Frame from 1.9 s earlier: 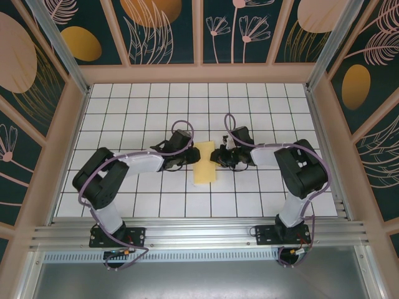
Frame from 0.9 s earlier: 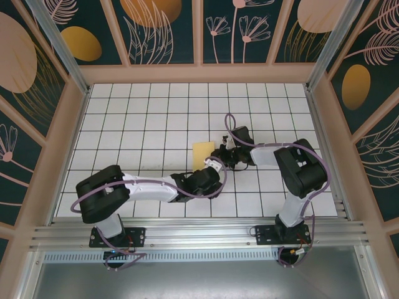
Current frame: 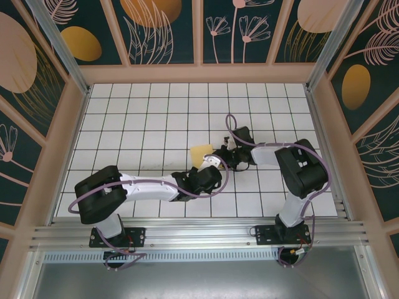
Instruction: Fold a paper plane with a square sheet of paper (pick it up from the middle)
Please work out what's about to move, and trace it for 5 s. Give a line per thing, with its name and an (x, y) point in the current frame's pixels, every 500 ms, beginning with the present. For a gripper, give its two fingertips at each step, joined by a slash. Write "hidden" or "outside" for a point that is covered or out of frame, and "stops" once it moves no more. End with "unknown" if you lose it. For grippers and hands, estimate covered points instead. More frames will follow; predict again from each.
robot's right gripper: (211, 161)/(213, 163) (215, 151)/(219, 154) (219, 148)/(222, 149) (211, 151)/(213, 151) (212, 155)/(214, 155) stops

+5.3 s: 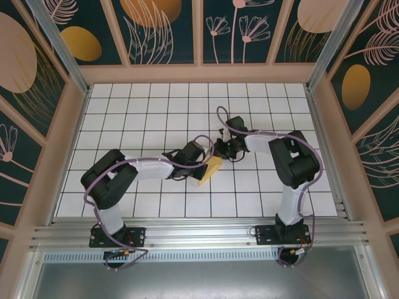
robot's right gripper: (211, 155)/(214, 155) (213, 149)/(216, 151) (219, 164)/(220, 164) (213, 167)/(213, 167) (213, 171)/(214, 171) (213, 166)/(214, 166) (212, 162)/(212, 162) (212, 156)/(213, 156) (212, 156)/(213, 156) (213, 153)/(214, 153) (212, 163)/(213, 163)

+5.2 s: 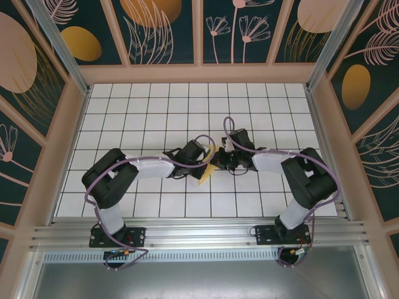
robot's right gripper: (209, 162)/(210, 163) (209, 167)/(209, 167) (210, 170)/(211, 170) (213, 164)/(214, 164) (214, 164)/(215, 164) (217, 160)/(218, 161) (218, 157)/(218, 157) (208, 171)/(208, 172) (214, 164)/(214, 164) (211, 154)/(212, 154) (211, 154)/(212, 154)

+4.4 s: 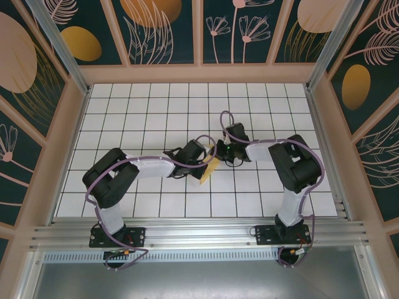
robot's right gripper: (211, 154)/(212, 154) (212, 154)/(212, 154) (212, 153)/(212, 153) (213, 166)/(213, 167) (208, 171)/(208, 171) (208, 173)/(208, 173) (205, 178)/(206, 178) (204, 177)/(205, 177) (202, 180)/(202, 180) stops

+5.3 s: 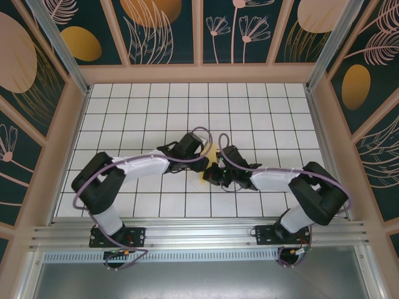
robot's left gripper: (195, 158)/(205, 163) (191, 156)/(195, 157) (208, 168)/(210, 168) (208, 175)/(209, 174) (204, 179)/(204, 179) (203, 179)/(203, 179) stops
robot's right gripper: (203, 177)/(204, 178) (206, 164)/(206, 164) (206, 165)/(207, 165) (206, 165)/(206, 165) (206, 160)/(206, 160) (206, 171)/(206, 171) (213, 160)/(213, 160) (210, 153)/(210, 153) (208, 170)/(208, 170) (215, 163)/(215, 163) (218, 158)/(218, 158)

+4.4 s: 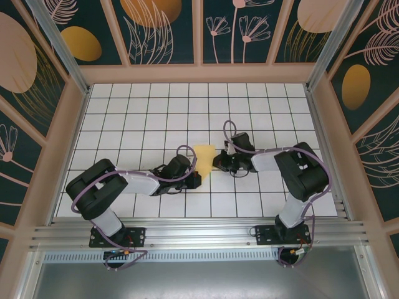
robot's left gripper: (200, 181)/(200, 181) (200, 181)/(201, 181) (200, 181)/(201, 181) (200, 182)/(200, 182) (196, 189)/(197, 189) (200, 174)/(201, 174) (198, 177)/(199, 176) stops
robot's right gripper: (213, 165)/(213, 165) (221, 157)/(221, 158) (207, 166)/(208, 166) (207, 166)/(207, 166) (207, 166)/(207, 166) (207, 166)/(207, 166) (207, 165)/(207, 165) (203, 174)/(204, 175) (204, 174)/(204, 174) (211, 166)/(212, 166) (208, 169)/(208, 169)

